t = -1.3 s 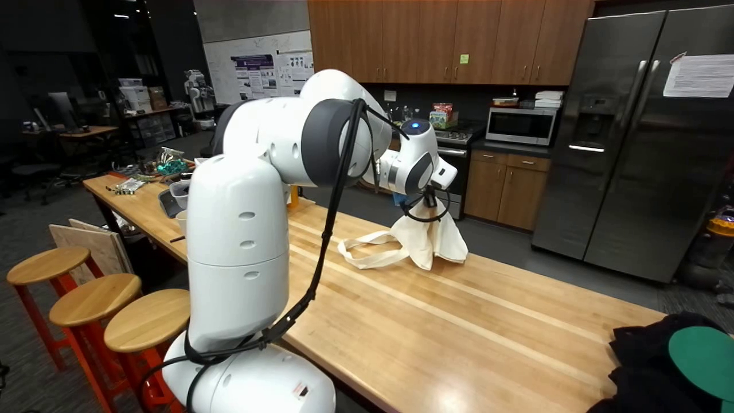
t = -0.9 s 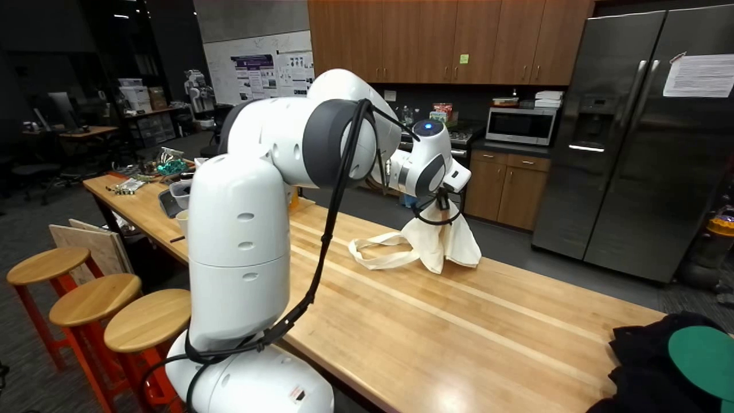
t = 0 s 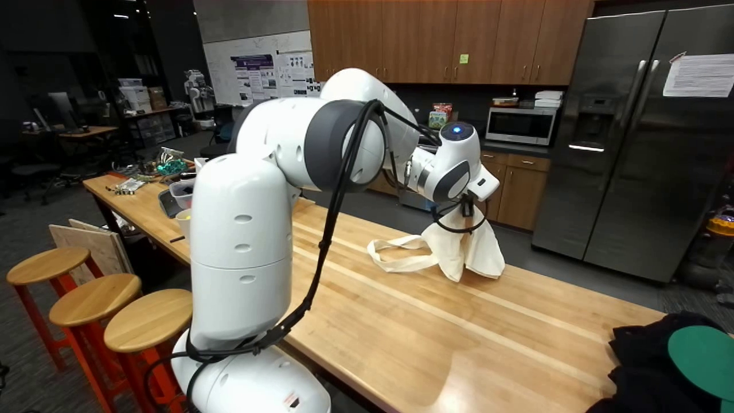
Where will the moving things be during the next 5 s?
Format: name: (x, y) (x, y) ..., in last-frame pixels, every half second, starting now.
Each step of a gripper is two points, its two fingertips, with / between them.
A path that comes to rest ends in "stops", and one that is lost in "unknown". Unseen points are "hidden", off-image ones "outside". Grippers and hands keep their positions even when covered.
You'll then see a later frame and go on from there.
cream canvas tote bag: (452, 245) (459, 247) (465, 249) (468, 249) stops
gripper: (469, 213)/(469, 212) (477, 215)/(477, 214) (483, 216)/(483, 215) stops

